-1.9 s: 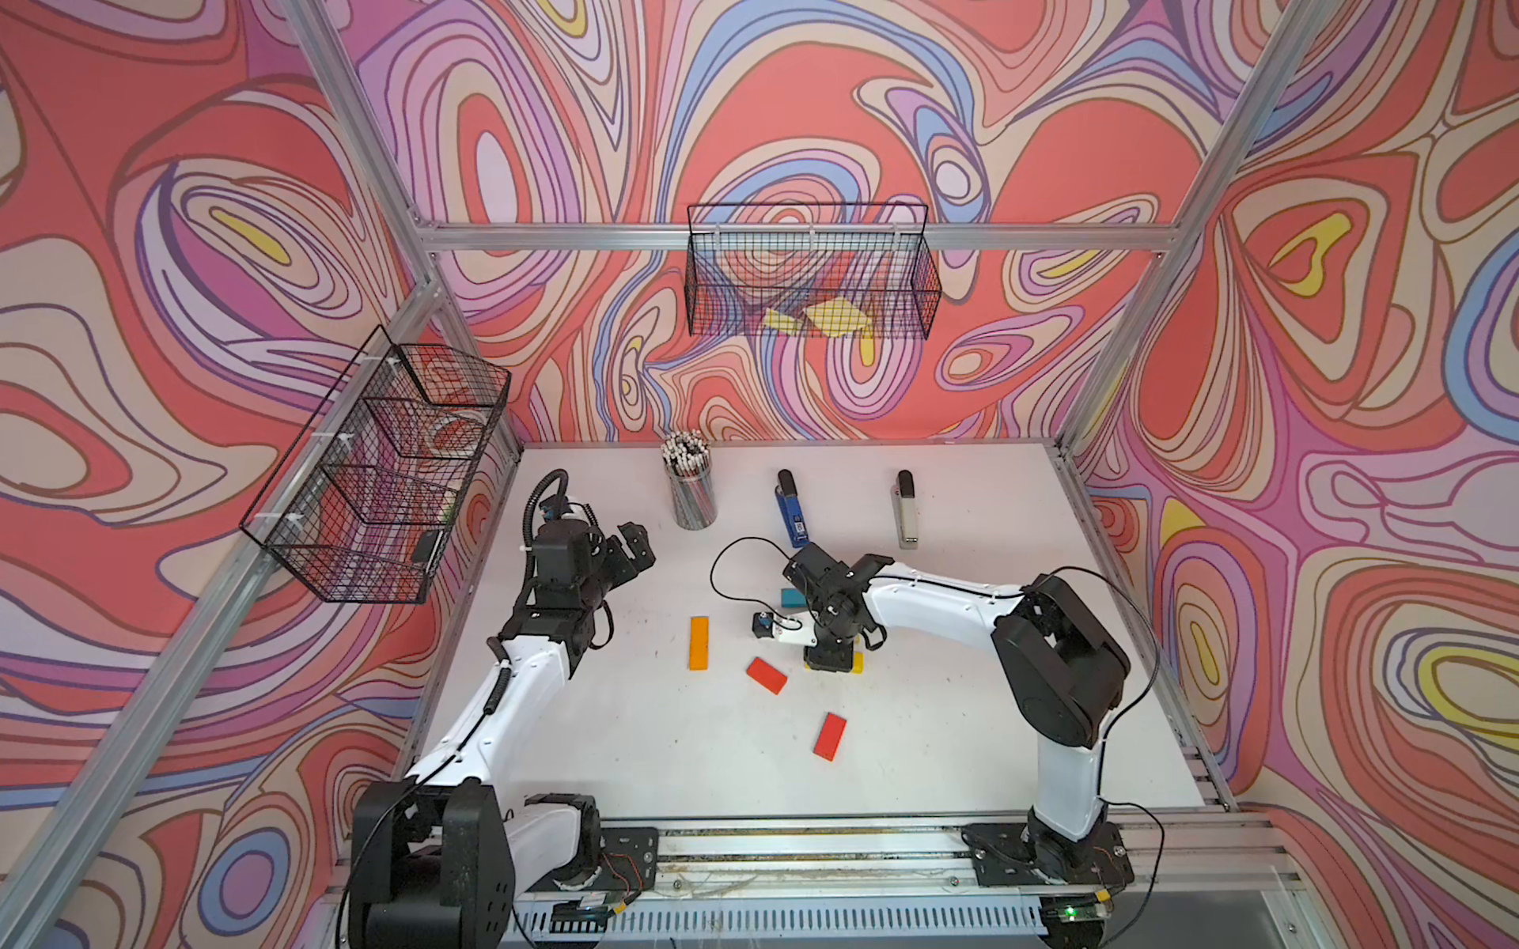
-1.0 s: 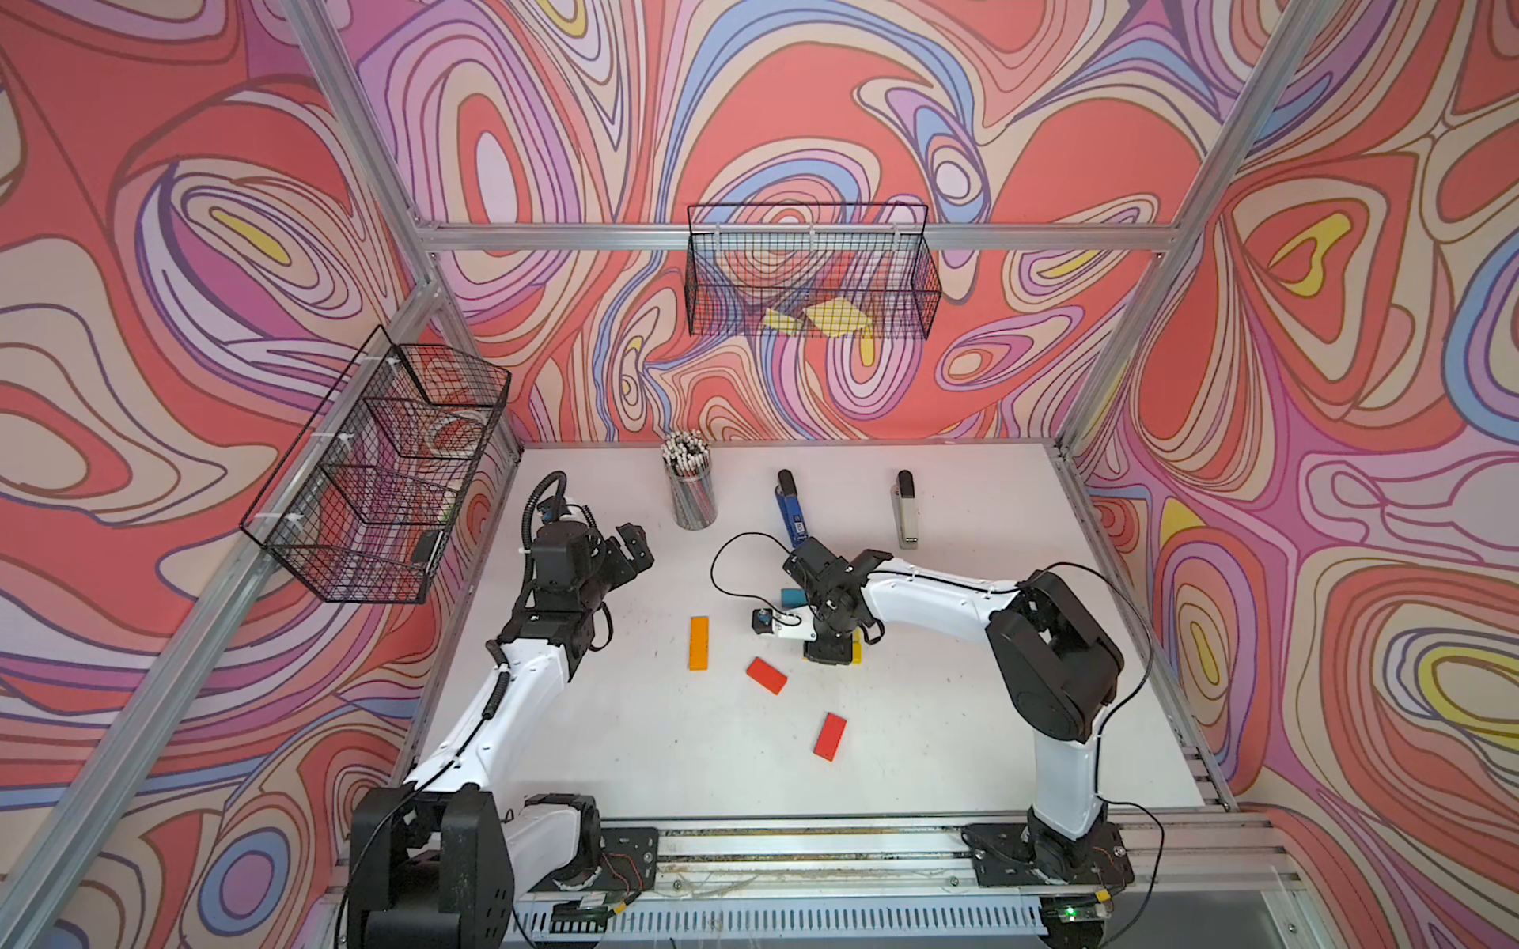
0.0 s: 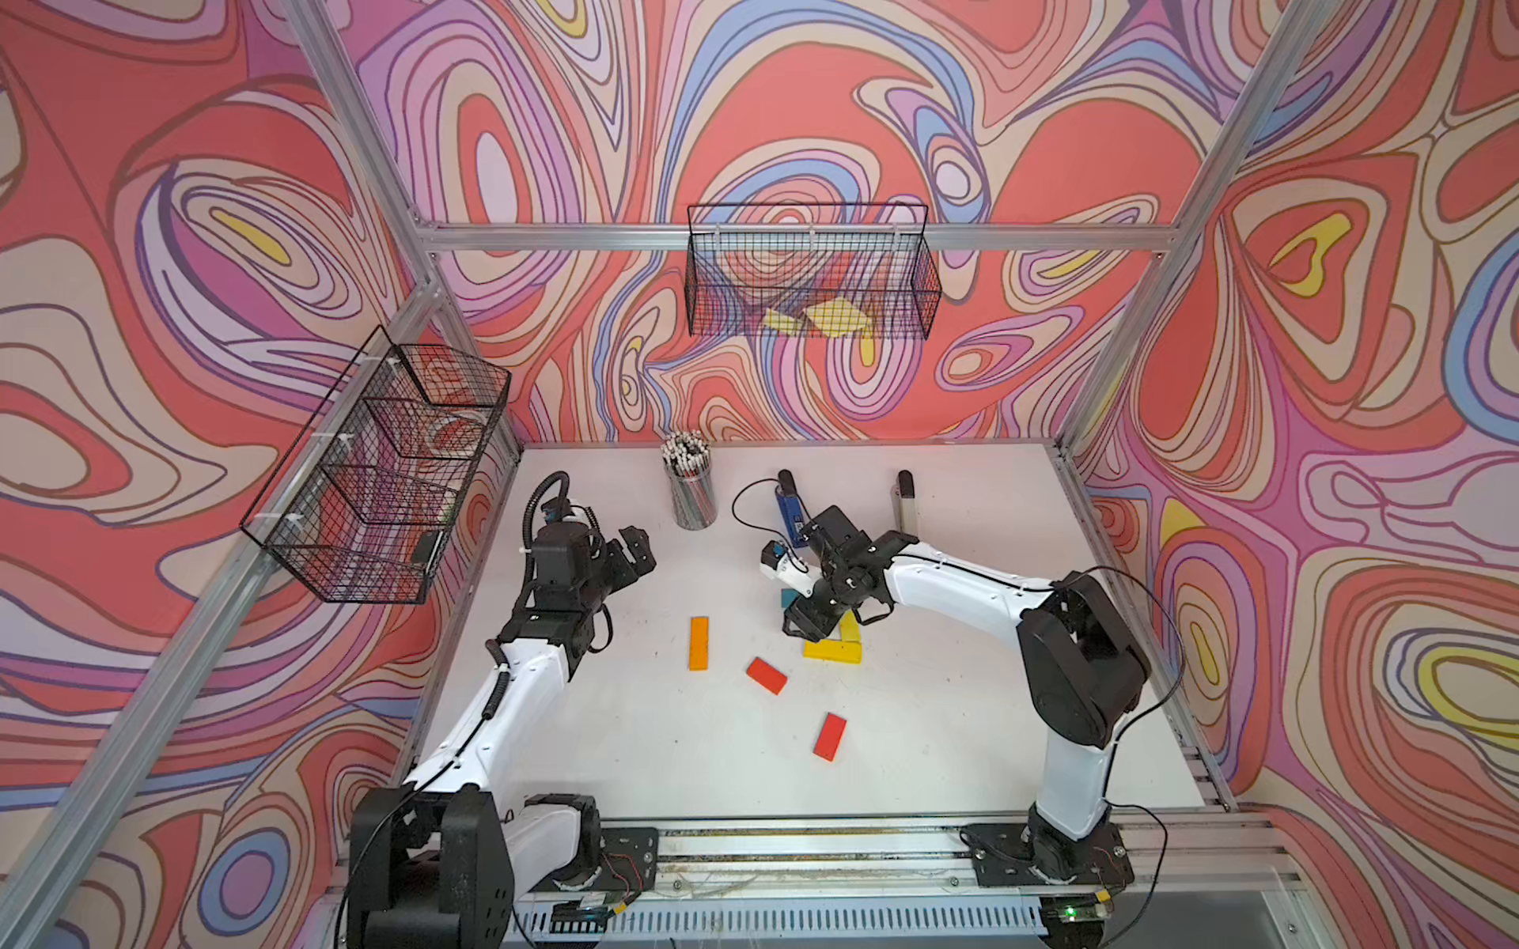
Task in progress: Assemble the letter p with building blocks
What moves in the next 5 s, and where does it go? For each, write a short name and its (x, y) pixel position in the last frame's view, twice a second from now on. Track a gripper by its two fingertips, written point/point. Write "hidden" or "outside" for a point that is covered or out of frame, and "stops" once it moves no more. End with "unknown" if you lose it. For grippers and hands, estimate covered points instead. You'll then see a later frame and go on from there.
orange block: (698, 643) (698, 643) (698, 643) (698, 643) (698, 643) (698, 643) (698, 643) (698, 643) (698, 643) (707, 642) (739, 639)
left gripper: (655, 565)/(641, 529) (657, 565)/(643, 529) (657, 565)/(643, 529) (657, 565)/(643, 529) (657, 565)/(643, 529) (684, 579)/(673, 543) (725, 622)/(723, 585) (723, 635)/(719, 605) (712, 640)/(691, 640) (719, 638)/(697, 638) (751, 636)/(730, 636)
right gripper: (809, 643)/(788, 626) (805, 650)/(783, 636) (805, 657)/(786, 645) (805, 662)/(788, 650) (807, 664)/(790, 652) (830, 619)/(811, 597) (874, 546)/(869, 519) (883, 538)/(878, 507) stops

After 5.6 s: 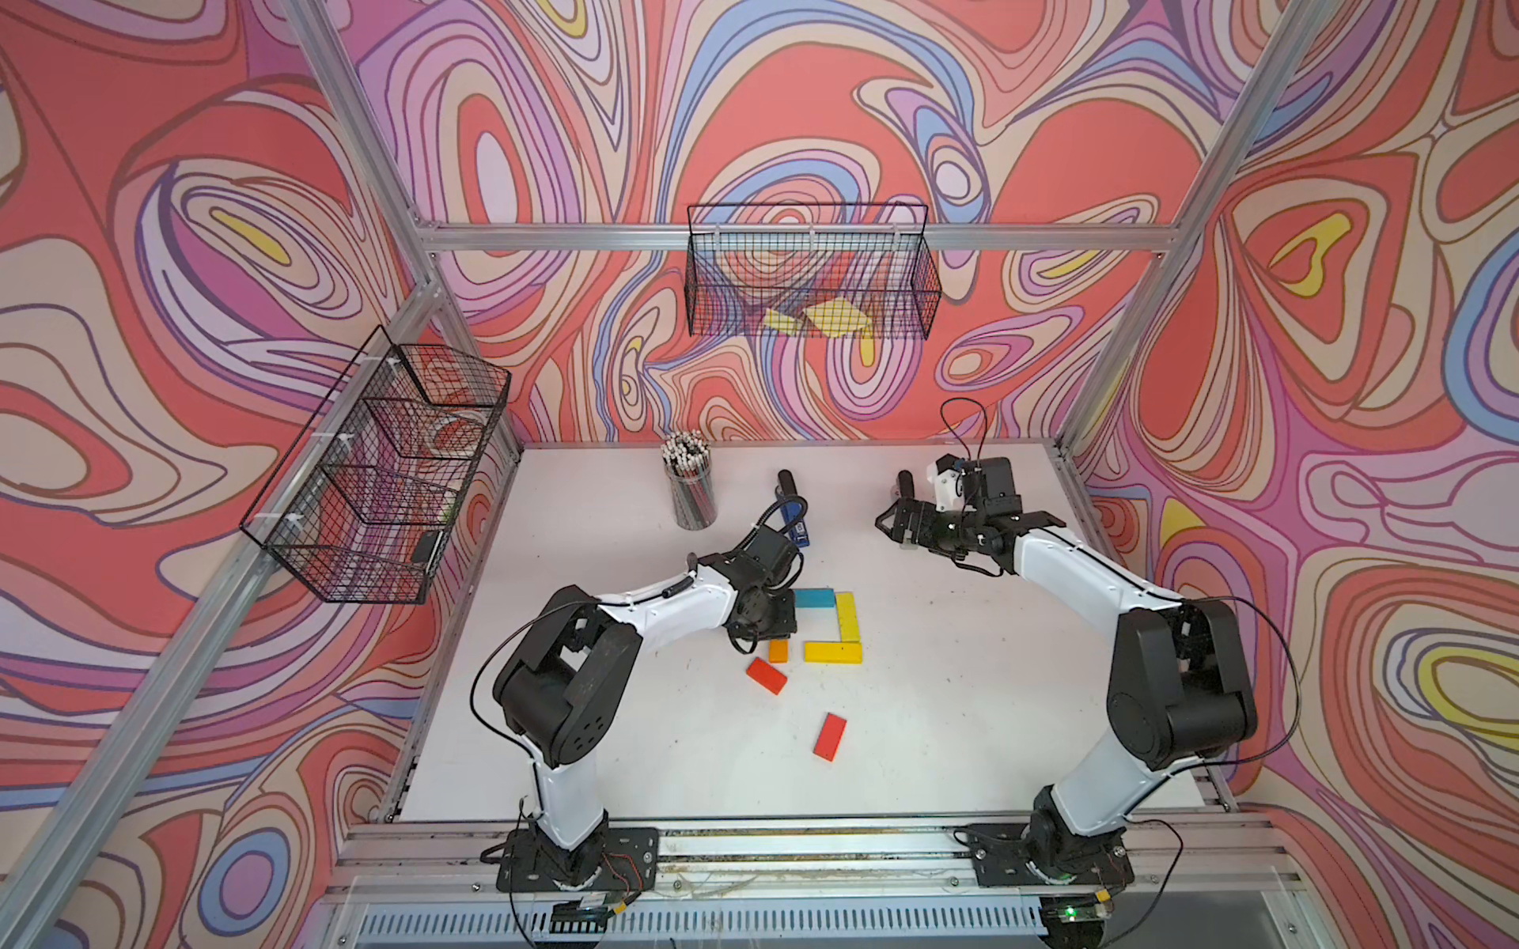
left gripper: (790, 633)/(769, 633) (795, 632)/(774, 632) (799, 630)/(778, 630) (807, 628)/(781, 629) (818, 618)/(796, 604) (814, 616)/(808, 578) (792, 607)/(784, 571) (772, 594)/(766, 558) (766, 595)/(761, 558) stops
right gripper: (888, 541)/(883, 512) (887, 543)/(881, 514) (886, 545)/(879, 516) (884, 547)/(878, 518) (879, 564)/(874, 537) (853, 612)/(853, 584) (840, 632)/(843, 605) (836, 642)/(839, 615) (829, 647)/(832, 619) (824, 642)/(826, 615) (823, 632)/(828, 603)

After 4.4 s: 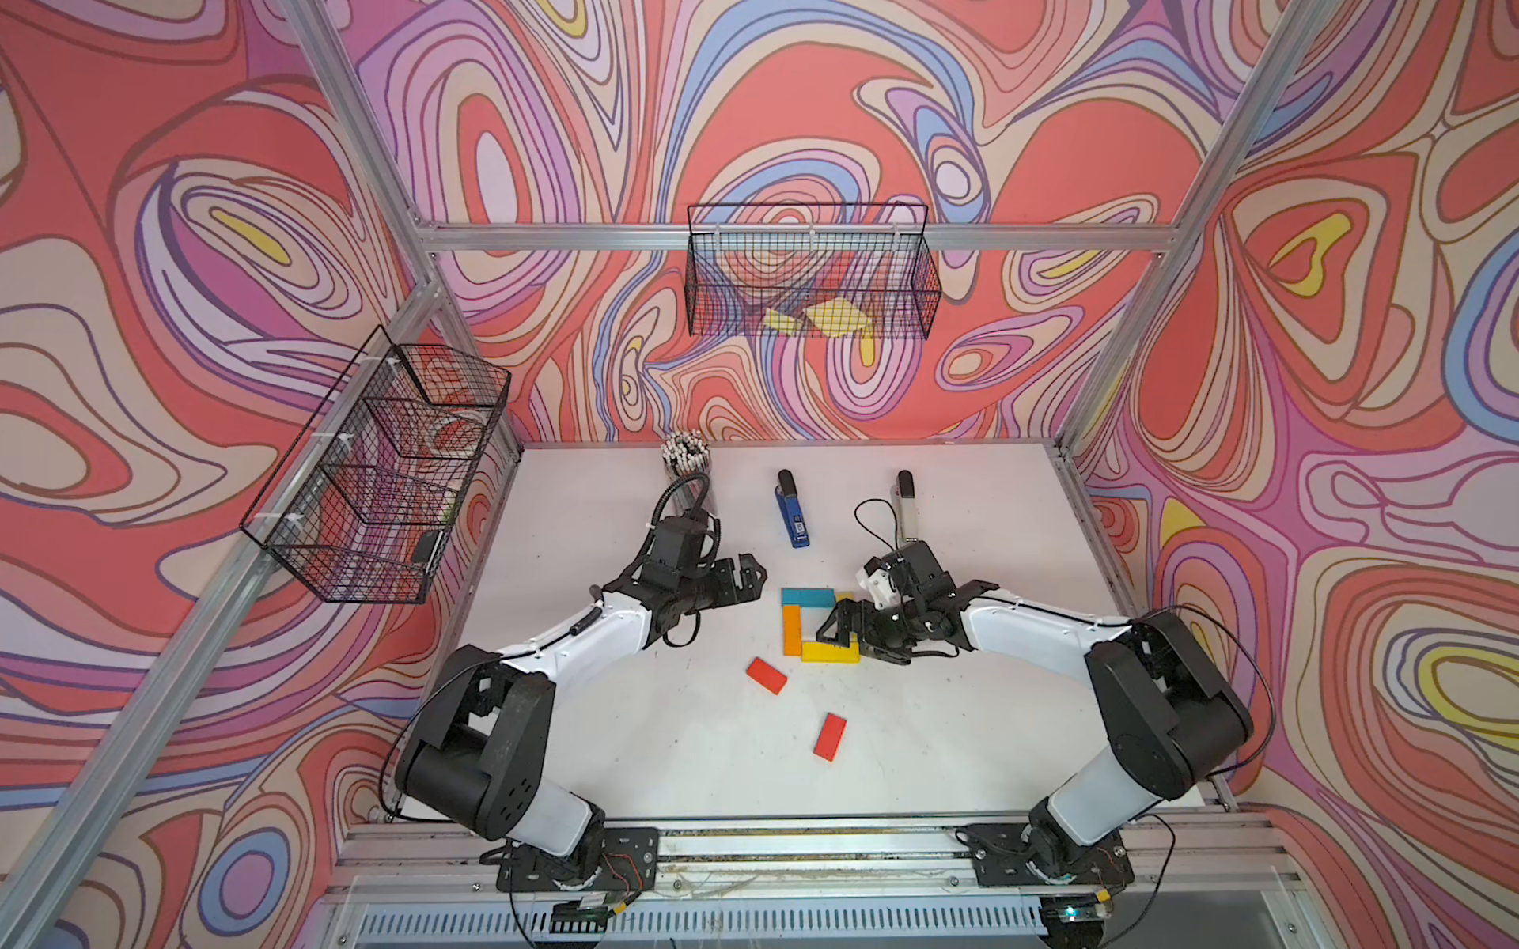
left gripper: (762, 595)/(757, 558) (760, 595)/(757, 560) (757, 593)/(755, 558) (778, 595)/(771, 560) (798, 598)/(791, 563) (811, 602)/(803, 566) (816, 600)/(806, 565) (820, 600)/(811, 567) (805, 587)/(797, 553) (749, 571)/(742, 534) (700, 575)/(688, 537)
right gripper: (824, 643)/(826, 617) (824, 636)/(828, 608) (819, 609)/(824, 579) (837, 595)/(844, 564) (844, 593)/(849, 562) (848, 594)/(853, 563) (850, 596)/(855, 565) (852, 598)/(857, 565) (842, 613)/(845, 580) (805, 658)/(794, 628) (772, 694)/(749, 669)

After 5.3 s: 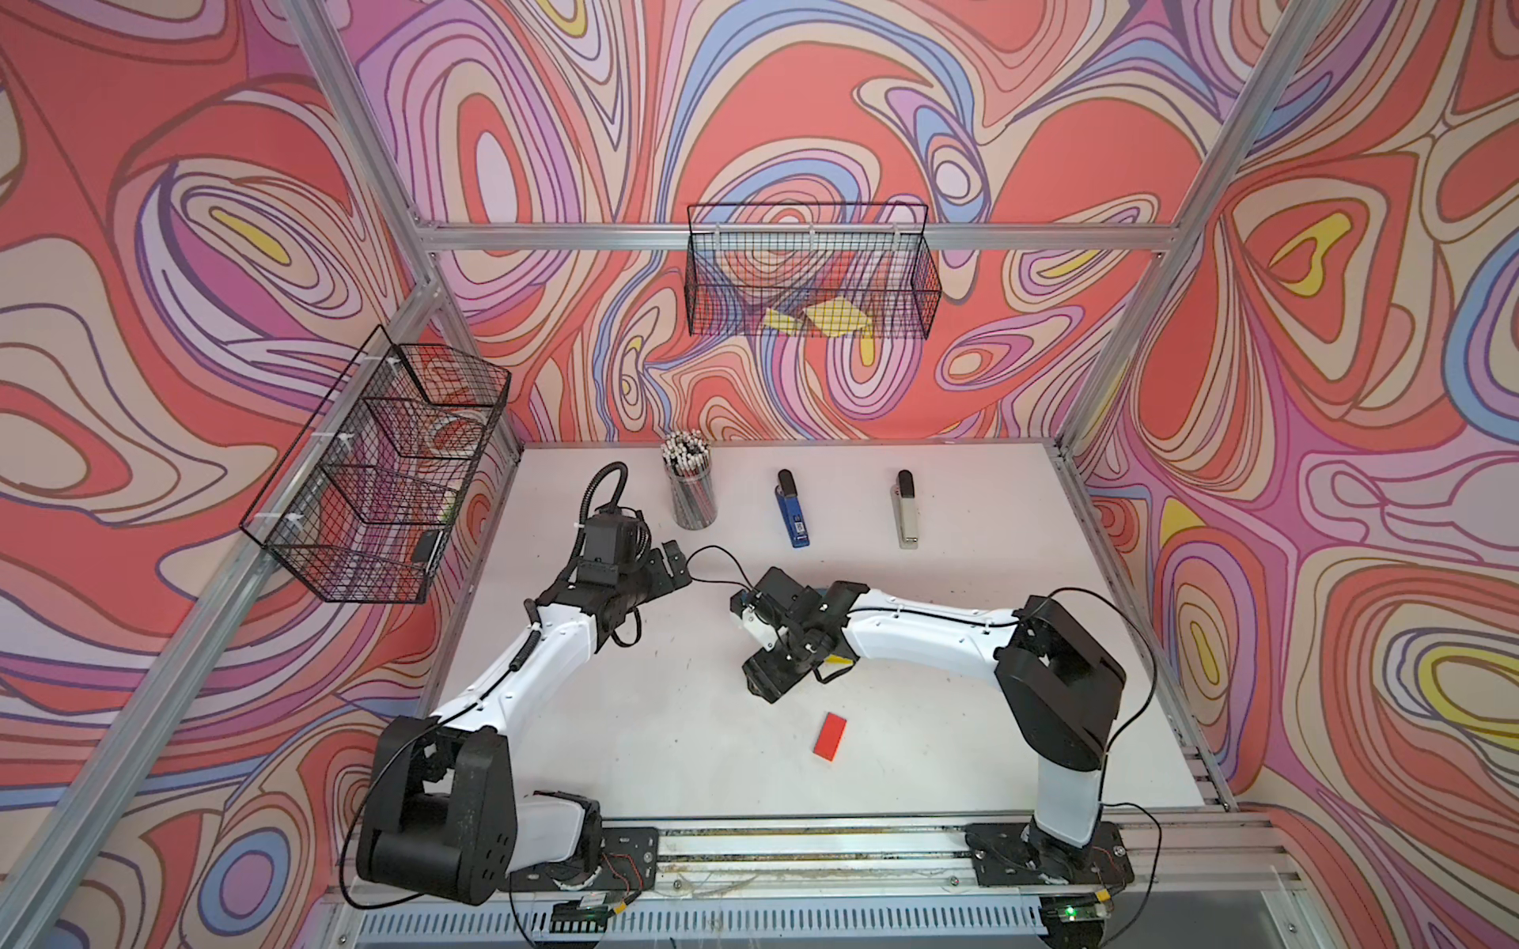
right gripper: (767, 702)/(745, 679) (764, 700)/(745, 674) (771, 695)/(755, 674) (769, 700)/(752, 676) (793, 698)/(764, 700) (797, 694)/(768, 695) (802, 691)/(771, 691) stops

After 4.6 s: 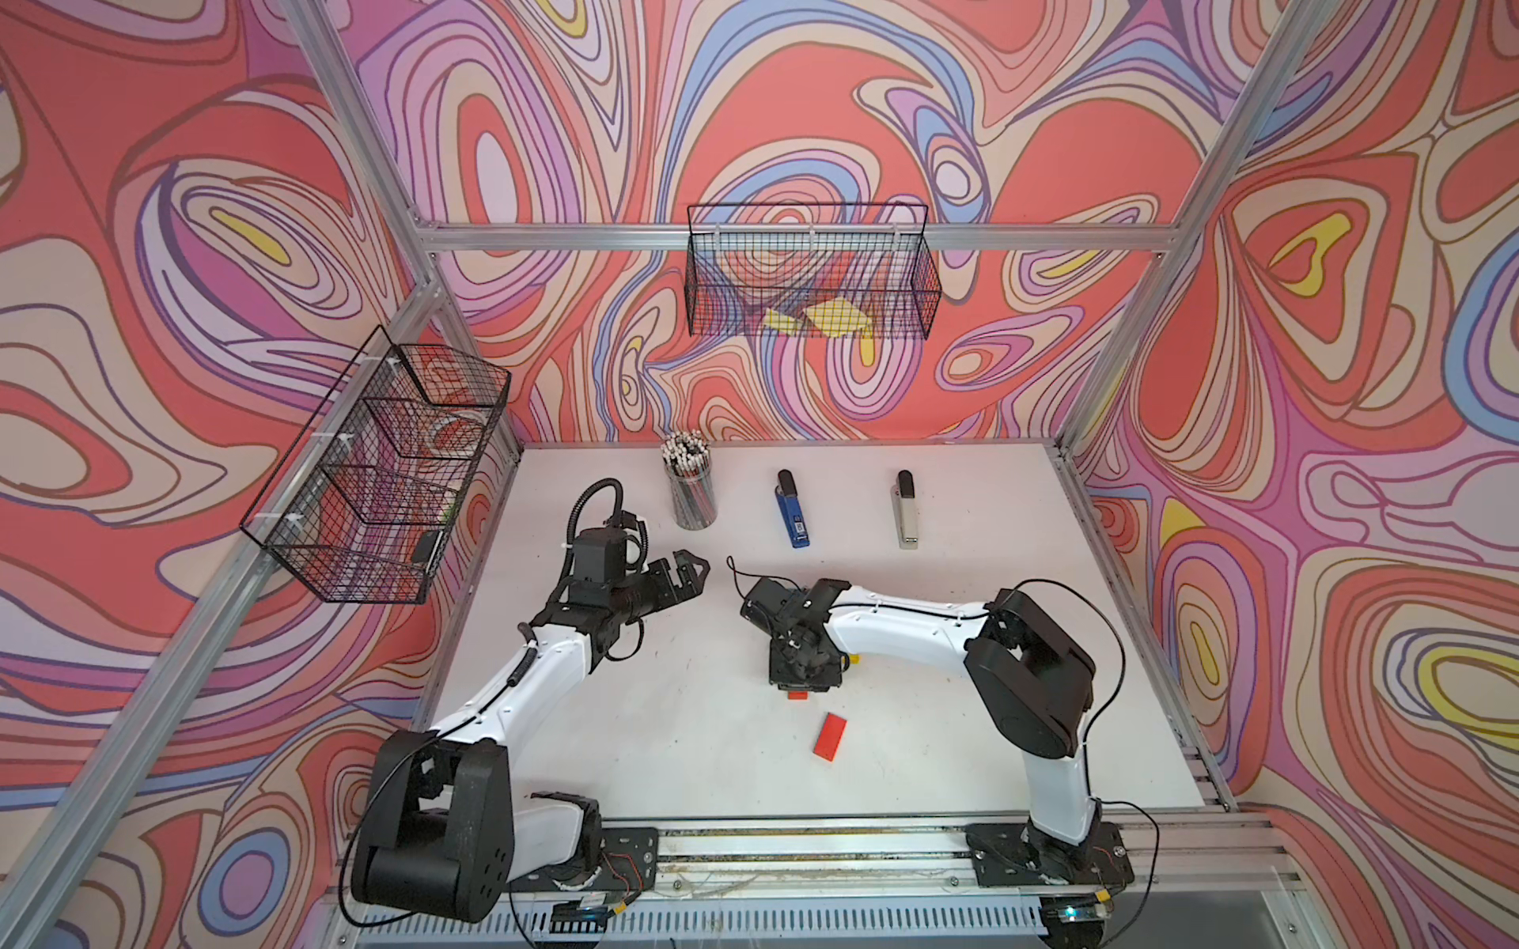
red block: (831, 735) (831, 735) (831, 735) (831, 735) (831, 735) (829, 735) (816, 735) (799, 733) stops
right gripper: (809, 688)/(781, 688) (809, 686)/(778, 686) (831, 695)/(778, 695) (869, 735)/(806, 729) (869, 744)/(810, 733) (854, 740)/(803, 731) (835, 738)/(802, 735) (816, 735)/(785, 735) (812, 731)/(781, 731) stops

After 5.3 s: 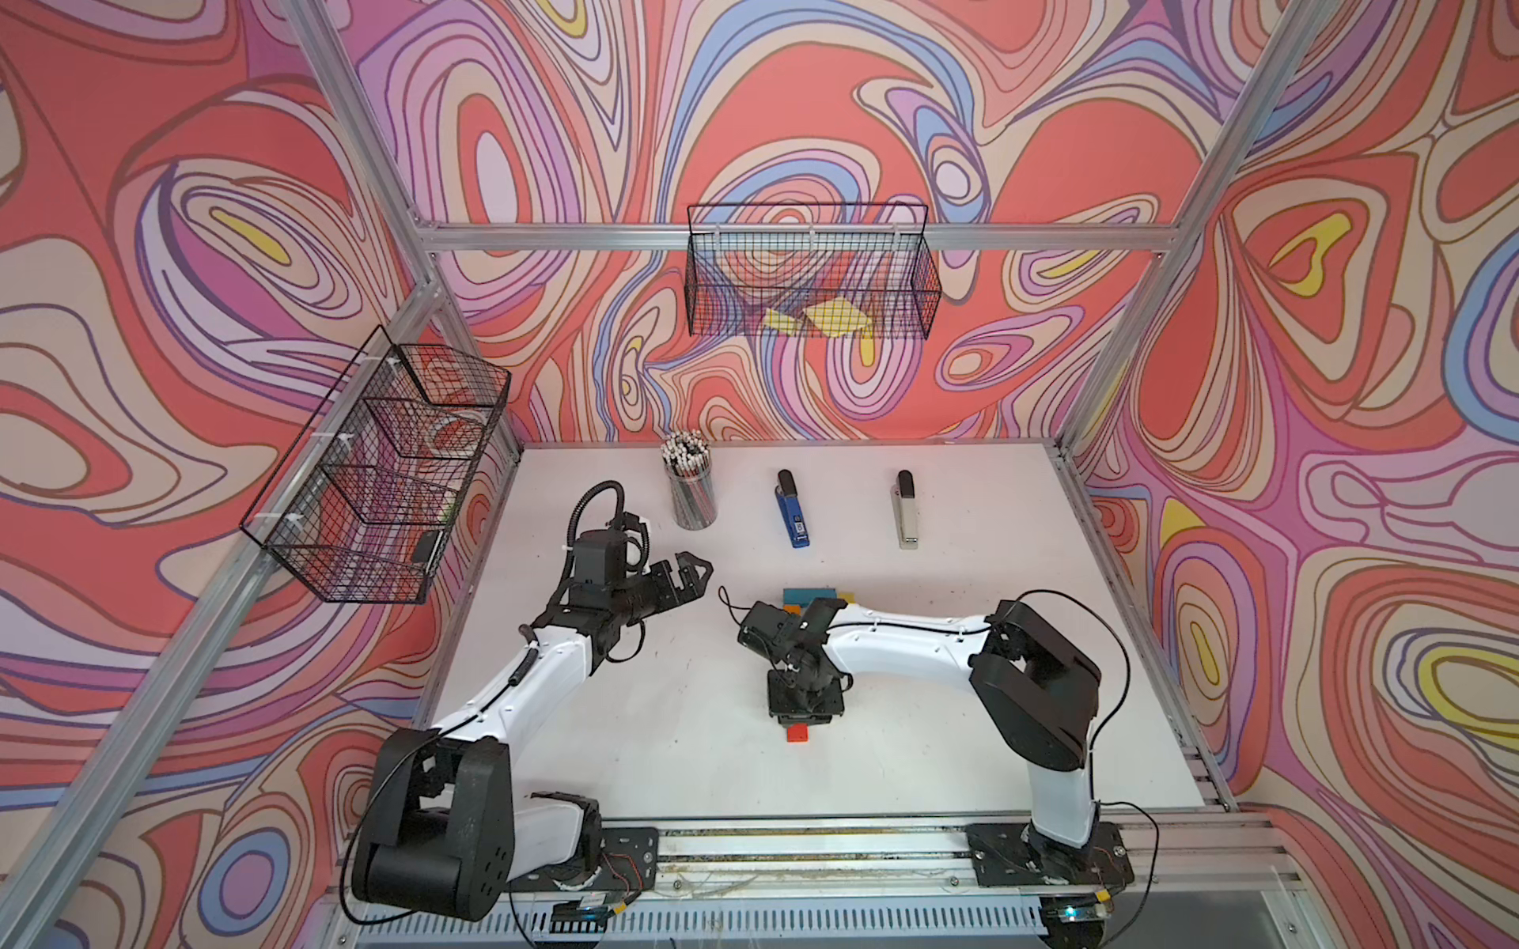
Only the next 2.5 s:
left gripper: (707, 591)/(700, 555) (705, 591)/(698, 555) (675, 589)/(653, 571) (648, 584)/(615, 580) stops
right gripper: (812, 721)/(781, 721) (840, 705)/(752, 707) (901, 631)/(880, 632) (947, 572)/(981, 572) (952, 558)/(988, 563) (957, 548)/(993, 558)

